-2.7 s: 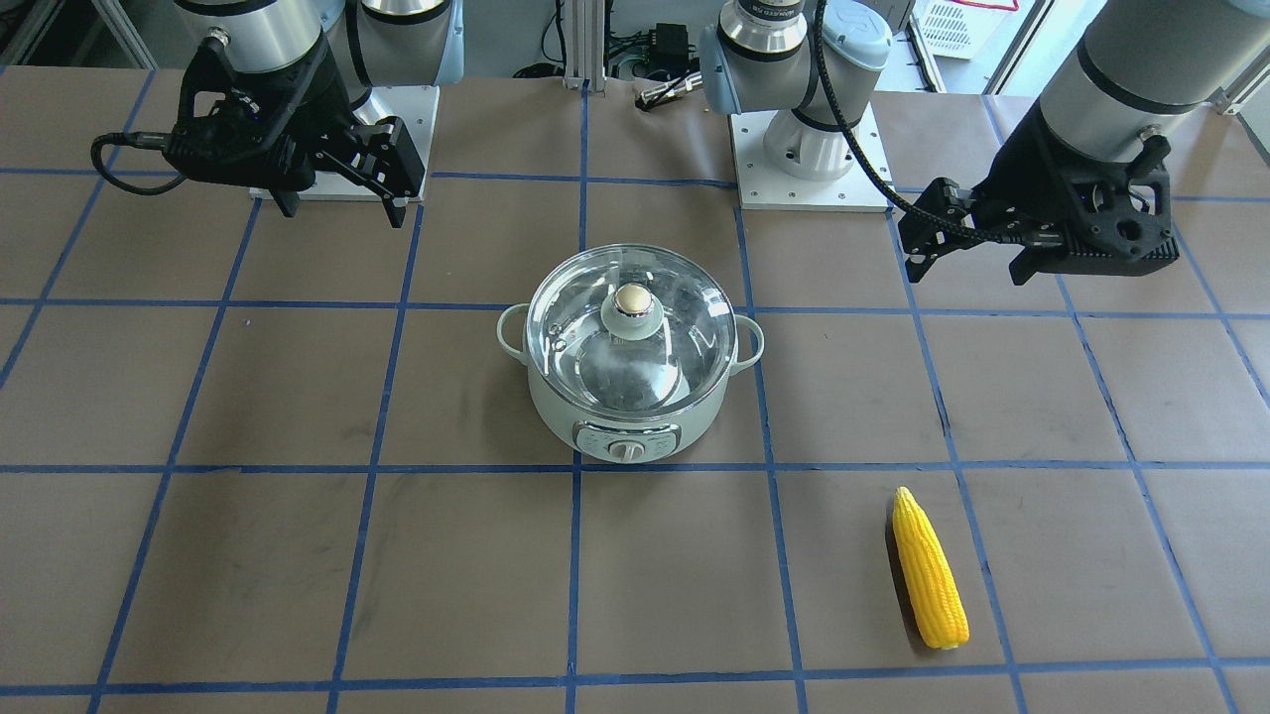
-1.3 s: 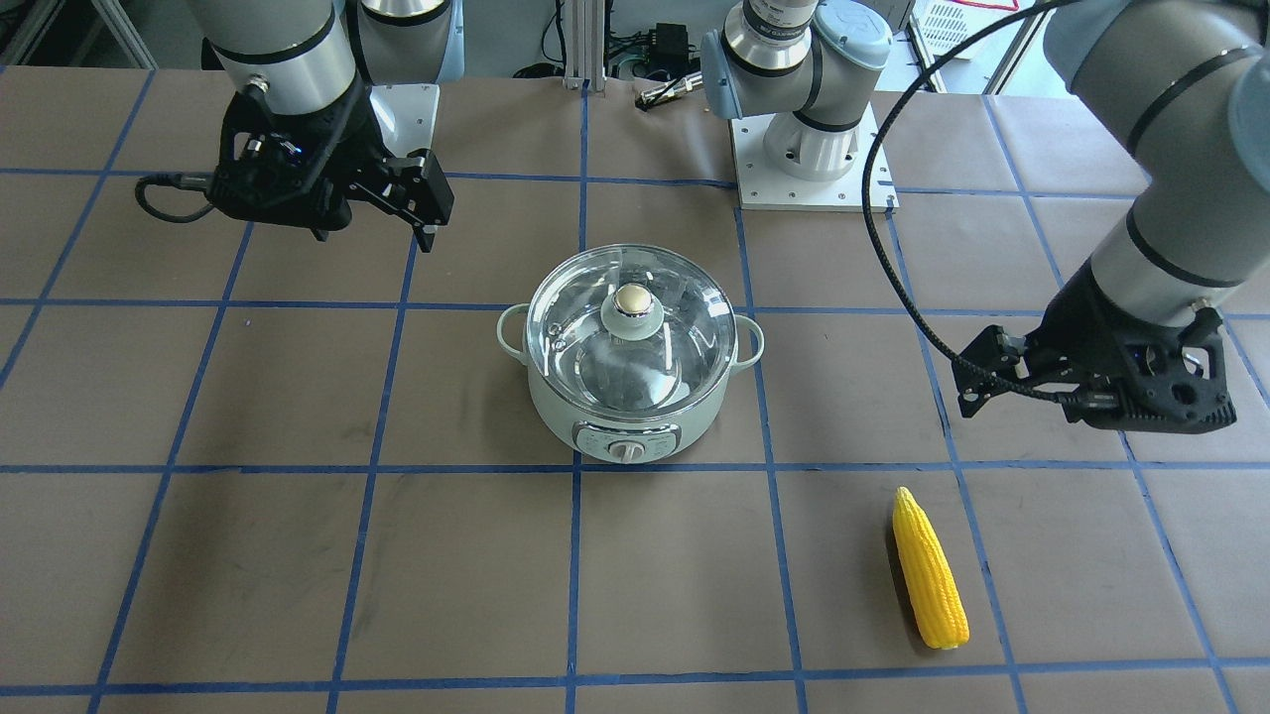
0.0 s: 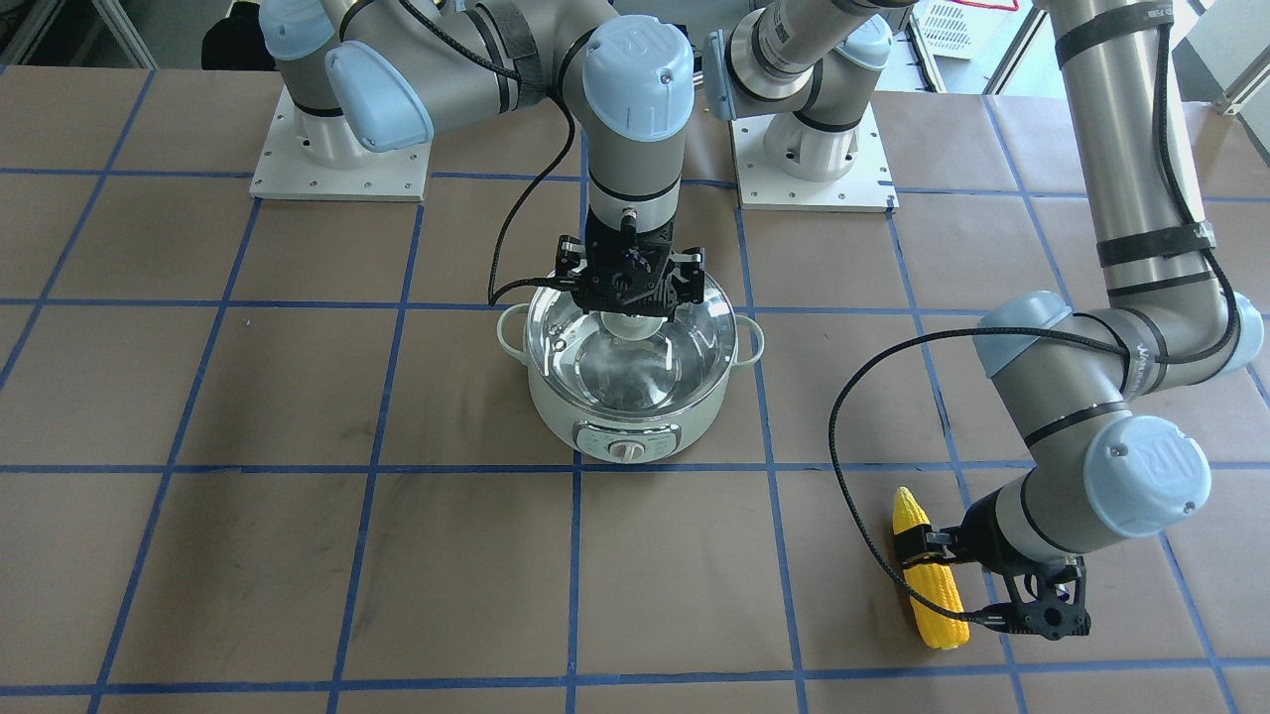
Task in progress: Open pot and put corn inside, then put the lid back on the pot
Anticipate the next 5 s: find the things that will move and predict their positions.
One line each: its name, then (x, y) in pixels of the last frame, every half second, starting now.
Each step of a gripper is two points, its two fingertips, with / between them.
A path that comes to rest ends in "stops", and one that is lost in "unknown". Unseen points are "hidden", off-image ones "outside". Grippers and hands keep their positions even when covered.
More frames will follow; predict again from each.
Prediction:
glass pot lid: (631, 327) (629, 327) (616, 322) (581, 305) (538, 288) (447, 271) (387, 255) (356, 246) stops
yellow corn cob: (929, 569) (928, 569) (937, 563) (969, 544) (995, 525) (951, 498) (793, 433) (696, 392) (669, 377) (642, 362) (638, 358)
robot's left gripper: (979, 572)/(904, 566) (957, 576)/(887, 570) (933, 577)/(900, 574) (971, 572)/(935, 569) (991, 530)/(961, 528) (914, 482)/(883, 482) (745, 413)/(715, 413) (695, 357)/(668, 356) (657, 332)/(631, 331) (657, 327)/(630, 326) (691, 311)/(618, 307)
robot's right gripper: (684, 306)/(611, 297) (672, 303)/(620, 296) (667, 302)/(627, 297) (655, 285)/(613, 280) (581, 239)/(534, 236) (435, 208)/(385, 205) (408, 198)/(358, 195) stops

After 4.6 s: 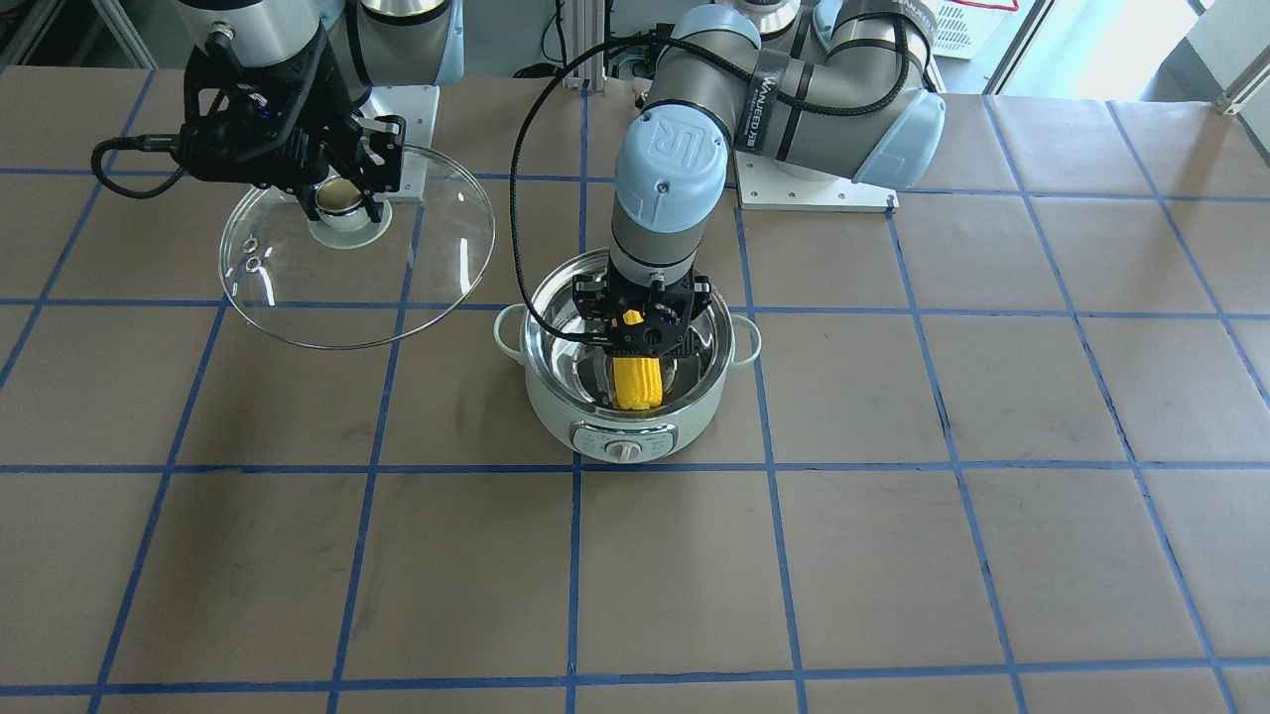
glass pot lid: (357, 246) (357, 246) (358, 246) (447, 268) (599, 307) (620, 316) (622, 320) stops
robot's left gripper: (667, 323)/(624, 321) (698, 315)/(624, 310) (786, 353)/(705, 347) (898, 371)/(811, 363) (955, 373)/(865, 371) (965, 355)/(874, 353) (965, 352)/(873, 350) (966, 344)/(876, 349) (969, 338)/(878, 344) (968, 332)/(875, 337) (963, 331)/(871, 335)
robot's right gripper: (410, 197)/(360, 194) (410, 197)/(360, 194) (411, 197)/(361, 194) (470, 213)/(421, 208) (642, 264)/(598, 258) (680, 279)/(639, 273) (671, 289)/(630, 283) (665, 297)/(624, 290) stops

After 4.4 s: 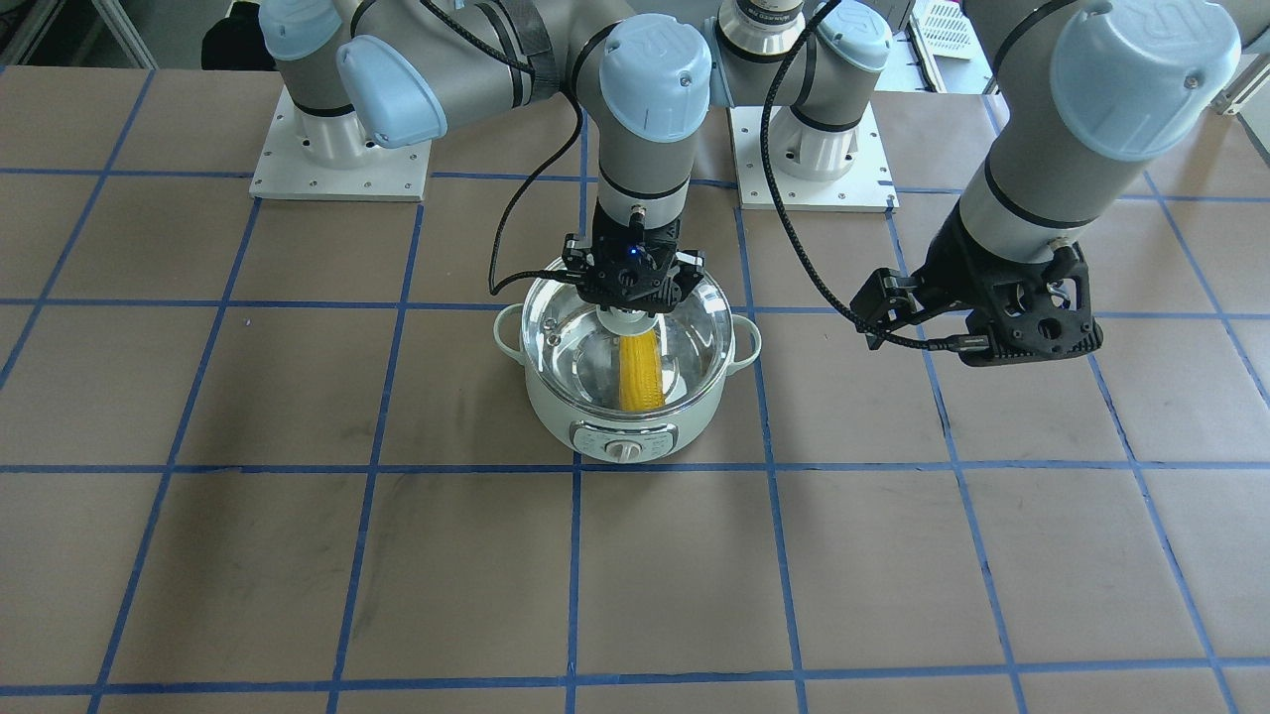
robot's right gripper: (668, 301)/(629, 294) (672, 303)/(632, 296) (673, 304)/(628, 297) (682, 303)/(618, 293) (673, 304)/(631, 297) (669, 303)/(629, 296) (669, 303)/(629, 296) (668, 304)/(628, 297) (668, 304)/(628, 297) (674, 305)/(620, 296) (659, 287)/(578, 276)

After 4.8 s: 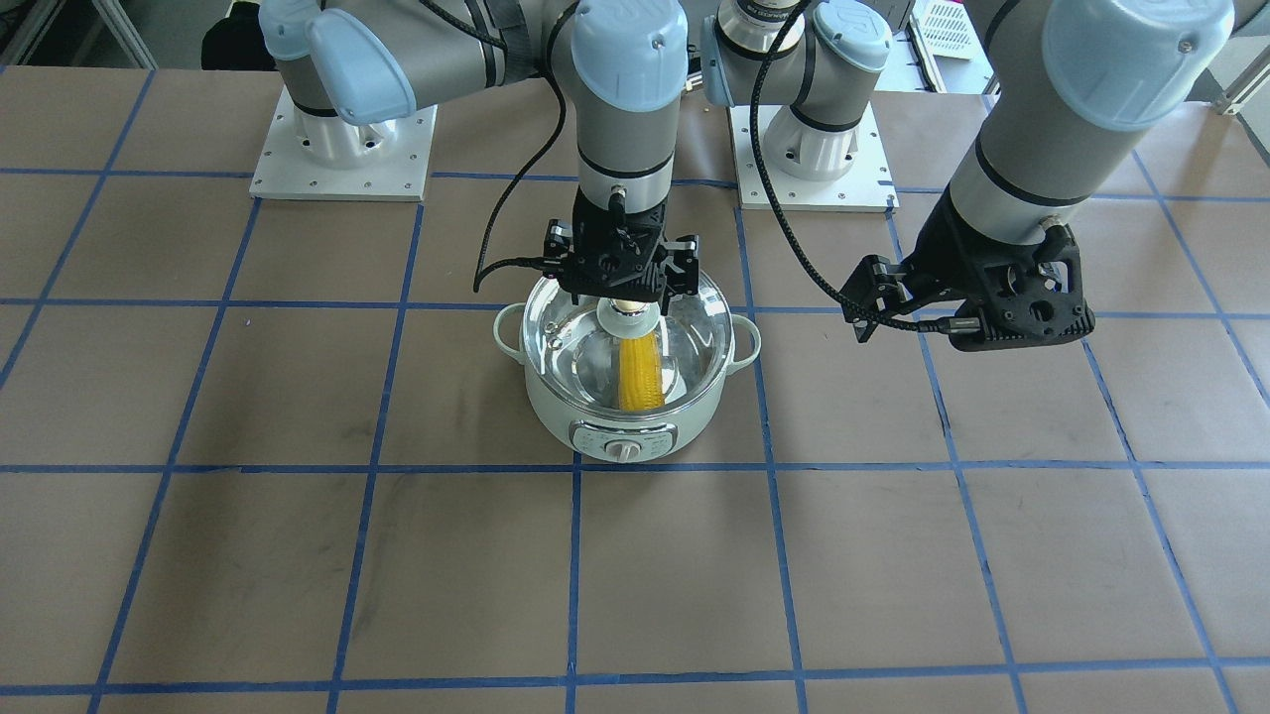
robot's left gripper: (957, 330)/(865, 334) (942, 324)/(851, 326) (934, 314)/(841, 314) (939, 291)/(844, 290) stops
robot's right gripper: (678, 299)/(601, 287) (567, 245)/(481, 232) (471, 203)/(378, 190) (452, 203)/(356, 192) (429, 207)/(332, 196) stops

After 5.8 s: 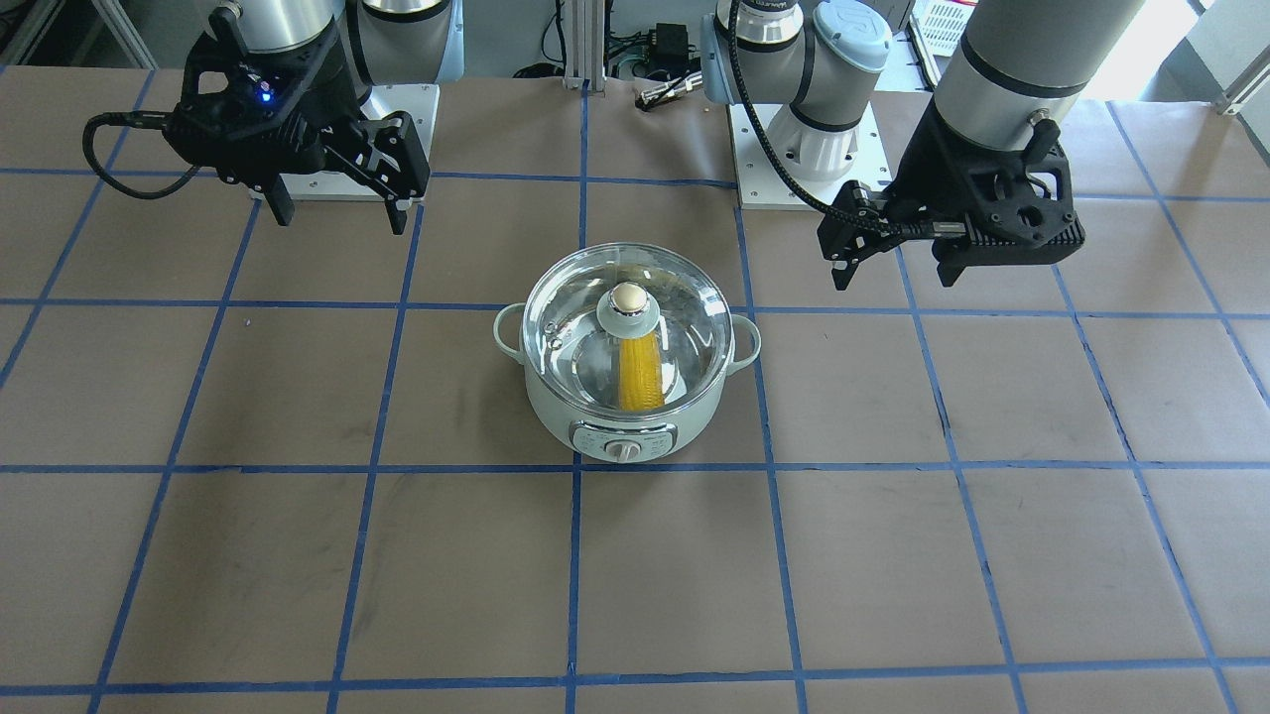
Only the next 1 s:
robot's right gripper: (429, 208)/(334, 198) (446, 216)/(352, 205) (479, 223)/(385, 212)

